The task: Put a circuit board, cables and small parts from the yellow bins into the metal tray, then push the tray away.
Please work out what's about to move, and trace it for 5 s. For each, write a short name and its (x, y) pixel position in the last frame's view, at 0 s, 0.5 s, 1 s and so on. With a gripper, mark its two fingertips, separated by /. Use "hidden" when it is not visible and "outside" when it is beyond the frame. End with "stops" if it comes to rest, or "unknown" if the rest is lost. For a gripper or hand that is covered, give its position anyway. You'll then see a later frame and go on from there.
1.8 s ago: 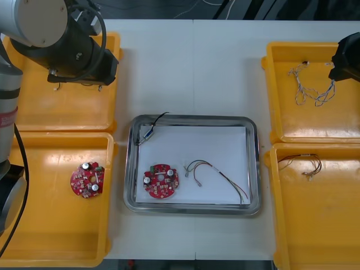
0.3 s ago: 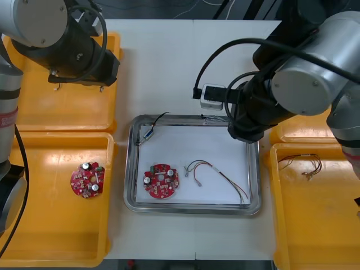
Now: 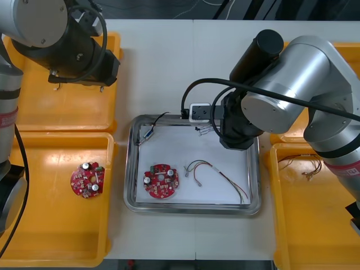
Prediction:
white bundled cable: (220, 132) (217, 138) (215, 142) stops
left gripper: (106, 70)/(110, 71) (106, 70)/(110, 71) (106, 71)/(111, 72) (106, 71)/(111, 72) (107, 71)/(111, 72) (119, 81)/(123, 83) (138, 99)/(143, 100) (153, 115)/(158, 116) (160, 127)/(165, 128) (165, 136)/(170, 137) (166, 138)/(171, 140)
right gripper: (226, 133)/(226, 130) (220, 140)/(220, 137) (219, 145)/(219, 142) (218, 151)/(219, 135) (242, 138)/(245, 119) (278, 130)/(283, 111) (321, 126)/(328, 111) (346, 123)/(355, 110) outside outside outside

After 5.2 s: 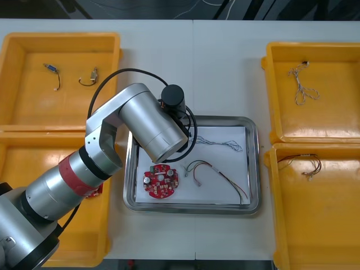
left gripper: (165, 138)/(172, 140) (160, 136)/(177, 140) (150, 127)/(169, 131) (111, 106)/(130, 106) (70, 101)/(89, 99) (28, 114)/(45, 113) (12, 137)/(28, 135) (7, 150)/(22, 148) (5, 153)/(21, 151) stops
right gripper: outside outside outside outside (329, 164)/(328, 158) (283, 169)/(282, 165) (257, 180)/(256, 175) (229, 185)/(229, 180) (205, 190)/(206, 185) (196, 200)/(196, 196) (192, 209)/(192, 205)

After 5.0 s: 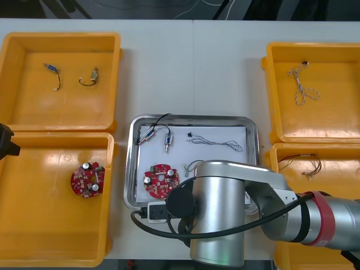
white bundled cable: (215, 142) (215, 142) (215, 142) (215, 142) (215, 140) (212, 136) (211, 121) (211, 107) (217, 92) (215, 84) (217, 75)
small blue solenoid with wire: (167, 138) (167, 138) (167, 138) (167, 138) (166, 136) (164, 133) (164, 120) (165, 107) (172, 91) (170, 84) (173, 72)
metal tray: (192, 165) (192, 165) (192, 165) (192, 165) (192, 163) (191, 158) (192, 142) (192, 128) (200, 110) (197, 102) (199, 91)
round red circuit board: (161, 181) (161, 181) (161, 181) (161, 181) (161, 180) (160, 176) (161, 161) (163, 147) (170, 128) (169, 119) (170, 107)
multicoloured cable: (215, 176) (215, 176) (215, 176) (215, 176) (215, 174) (214, 169) (215, 153) (215, 138) (222, 120) (219, 111) (220, 101)
small blue solenoid with wire: (150, 132) (150, 132) (150, 132) (150, 132) (150, 131) (148, 129) (148, 116) (148, 104) (156, 87) (155, 80) (157, 70)
right gripper: (192, 209)/(192, 205) (190, 209)/(190, 205) (191, 207)/(191, 203) (192, 205)/(192, 201) (193, 201)/(193, 197) (193, 195)/(193, 191) (194, 178)/(194, 174) (196, 163)/(196, 159) (201, 142)/(201, 138) (199, 133)/(199, 129) (199, 119)/(199, 116)

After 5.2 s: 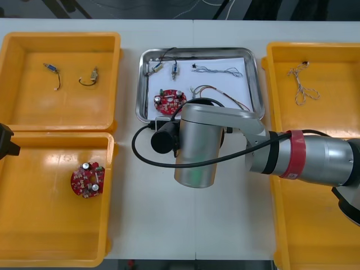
white bundled cable: (218, 71) (216, 63) (212, 57) (210, 53) stops
small blue solenoid with wire: (174, 67) (173, 60) (170, 54) (168, 50) stops
metal tray: (200, 86) (197, 77) (194, 71) (192, 67) stops
round red circuit board: (170, 102) (168, 93) (166, 87) (164, 84) stops
multicoloured cable: (220, 97) (217, 88) (214, 82) (211, 78) stops
small blue solenoid with wire: (159, 65) (158, 57) (156, 51) (154, 47) stops
right gripper: (199, 114)/(199, 110) (197, 104)/(197, 100) (197, 98)/(197, 94) (196, 94)/(196, 90) (196, 94)/(196, 90) (196, 98)/(197, 94) (199, 105)/(200, 101) (254, 113)/(254, 108) (308, 121)/(307, 115) (354, 131)/(353, 125) (357, 147)/(357, 143)

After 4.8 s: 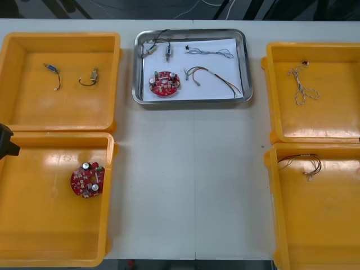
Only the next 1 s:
right gripper: (359, 142)/(359, 138) (354, 156)/(353, 150) (355, 176)/(354, 169)

